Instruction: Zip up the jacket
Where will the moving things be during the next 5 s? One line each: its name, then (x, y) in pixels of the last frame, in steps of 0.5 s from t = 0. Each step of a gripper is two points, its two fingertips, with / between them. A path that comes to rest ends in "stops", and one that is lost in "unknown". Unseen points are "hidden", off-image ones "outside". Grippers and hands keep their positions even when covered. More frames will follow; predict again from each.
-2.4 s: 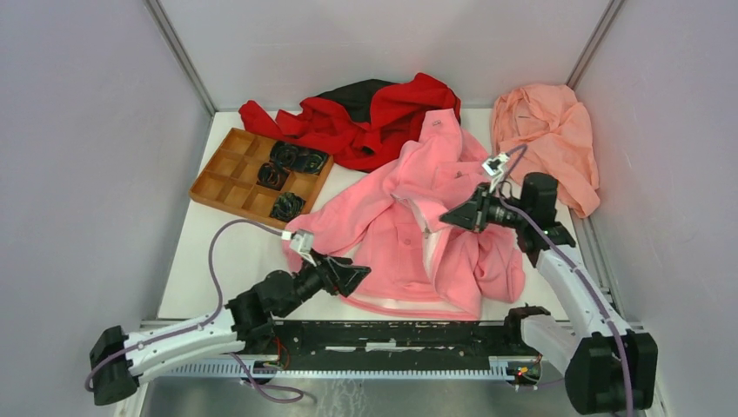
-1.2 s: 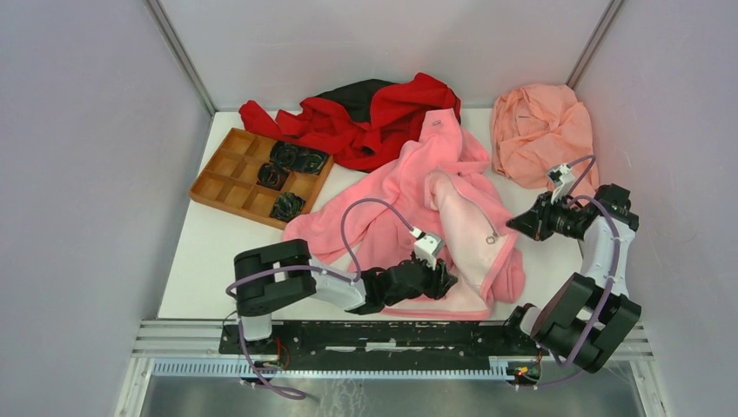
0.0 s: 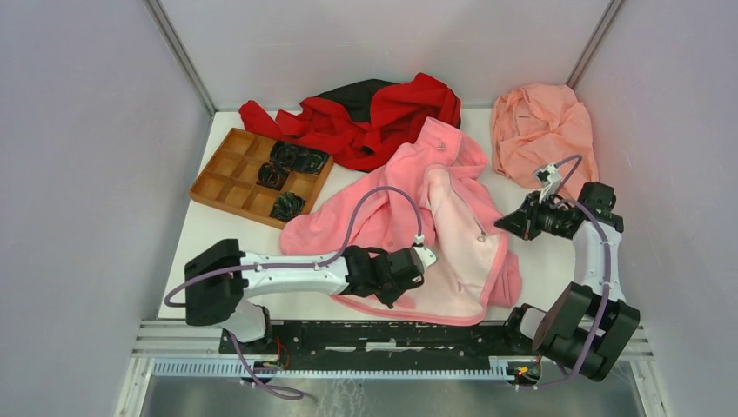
robot's left gripper: (394, 293)/(394, 293) (385, 265)/(404, 291) (384, 264)/(412, 270) (409, 260)/(431, 261) (386, 244)/(386, 244) (333, 225)/(333, 225) (374, 257)/(375, 257) (351, 263)/(364, 260) (352, 267)/(369, 270) (388, 283)/(405, 296) (379, 278)/(379, 278)

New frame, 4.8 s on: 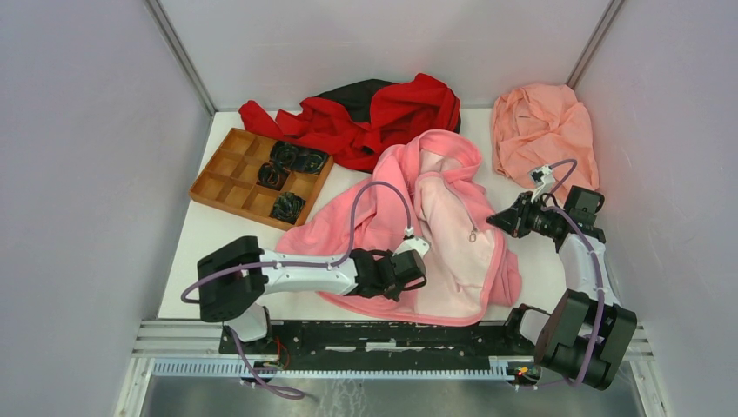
robot's left gripper: (394, 284)/(394, 284) (349, 281)/(361, 286) (392, 244)/(410, 254) (406, 243)/(421, 252) (411, 238)/(422, 243) (421, 234)/(431, 237) (420, 230)/(429, 234) (429, 231)/(438, 234) (438, 227)/(446, 230) (452, 228)/(461, 229) (472, 233)/(472, 233)
robot's right gripper: (489, 218)/(489, 218) (488, 220)/(488, 220) (484, 223)/(484, 223) (479, 233)/(479, 233) stops

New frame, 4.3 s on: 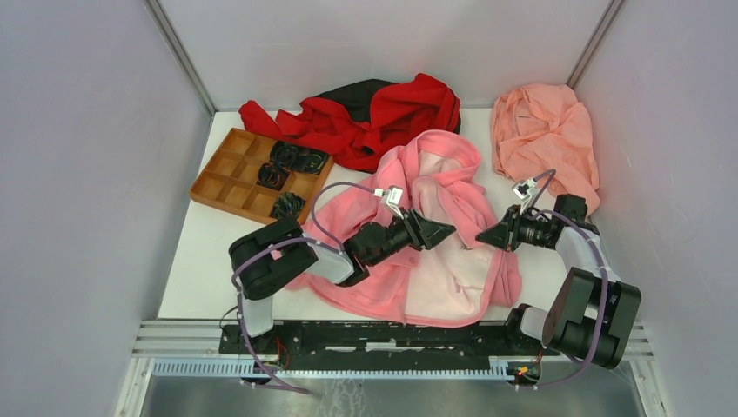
robot's left gripper: (446, 226)/(455, 227) (462, 231)/(469, 232) (477, 225)/(477, 225) (483, 217)/(483, 217) (495, 218)/(495, 218) (500, 212)/(500, 212) (502, 211)/(502, 211) (502, 212)/(502, 212) (502, 214)/(502, 214) (497, 220)/(497, 220) (484, 240)/(484, 240)
robot's right gripper: (477, 235)/(477, 235) (478, 234)/(478, 234) (493, 217)/(497, 213) (509, 224)/(520, 205) (508, 219)/(523, 193) (507, 216)/(518, 193) (505, 219)/(515, 198) (504, 219)/(510, 202) (501, 222)/(506, 211) (499, 228)/(501, 223) (488, 256)/(492, 244)

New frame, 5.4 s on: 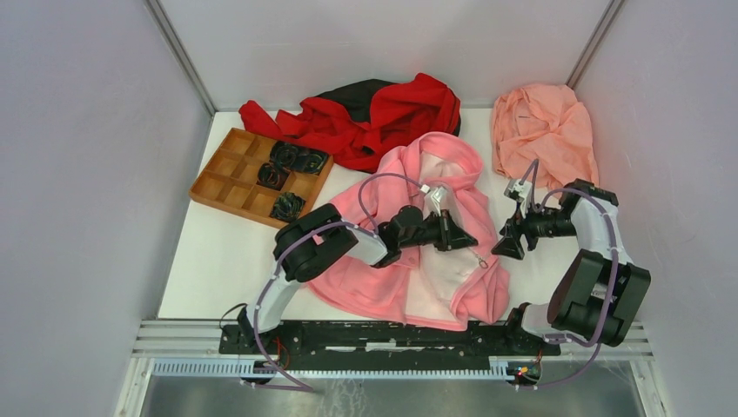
robot's left gripper: (477, 243)/(477, 243) (493, 234)/(493, 234) (491, 235)/(493, 235) (486, 236)/(490, 236) (478, 240)/(485, 239) (458, 243)/(467, 244) (400, 221)/(421, 230) (369, 249)/(386, 253) (398, 296)/(417, 303) (398, 304)/(412, 310) (394, 304)/(400, 307)
robot's right gripper: (492, 249)/(499, 232) (495, 236)/(504, 219) (496, 237)/(506, 222) (495, 240)/(504, 226) (494, 242)/(503, 228) (496, 239)/(505, 223) (493, 216)/(510, 188) (473, 233)/(484, 202) stops

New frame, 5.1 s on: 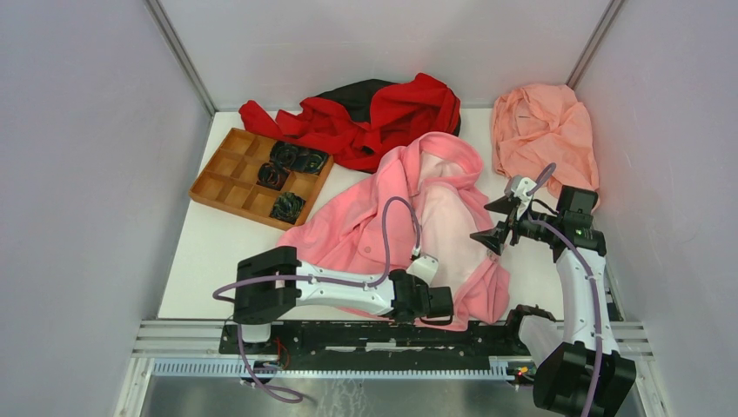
robot's left gripper: (396, 305)/(397, 306) (391, 295)/(391, 295) (388, 281)/(388, 281) (384, 265)/(384, 265) (377, 261)/(377, 261) (375, 259)/(375, 259) (373, 260)/(373, 260) (373, 261)/(373, 261) (380, 262)/(380, 262) (392, 261)/(395, 261) (379, 260)/(392, 261)
robot's right gripper: (471, 233)/(484, 206) (470, 237)/(482, 211) (464, 245)/(472, 219) (447, 250)/(445, 224) (440, 230)/(447, 202) (410, 232)/(422, 220) (406, 227)/(419, 222) (404, 222)/(407, 220) (381, 189)/(383, 187) (376, 196)/(378, 193) (372, 199)/(374, 197)

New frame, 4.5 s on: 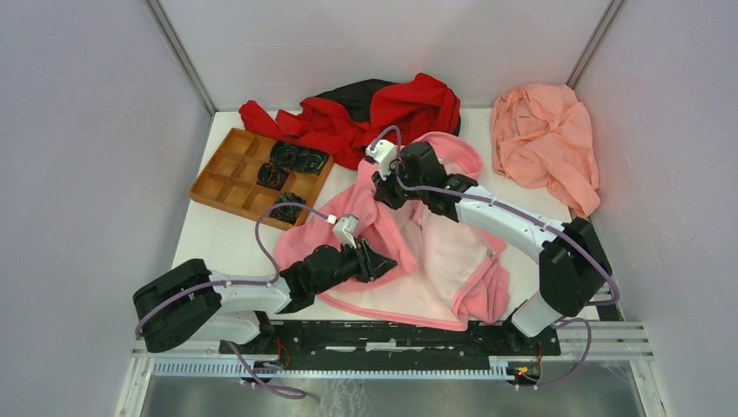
robot's left gripper: (392, 261)/(396, 261) (379, 259)/(392, 260) (380, 254)/(398, 251) (396, 242)/(409, 239) (393, 242)/(401, 239) (396, 237)/(396, 237) (380, 248)/(380, 248) (370, 260)/(370, 260) stops
robot's right gripper: (376, 196)/(378, 193) (372, 200)/(374, 198) (369, 208)/(370, 206) (368, 208)/(369, 205) (370, 208)/(372, 206) (371, 209)/(373, 207) (376, 227)/(385, 206) (394, 261)/(399, 237) (388, 267)/(395, 251) (386, 277)/(391, 264) (386, 274)/(390, 264)

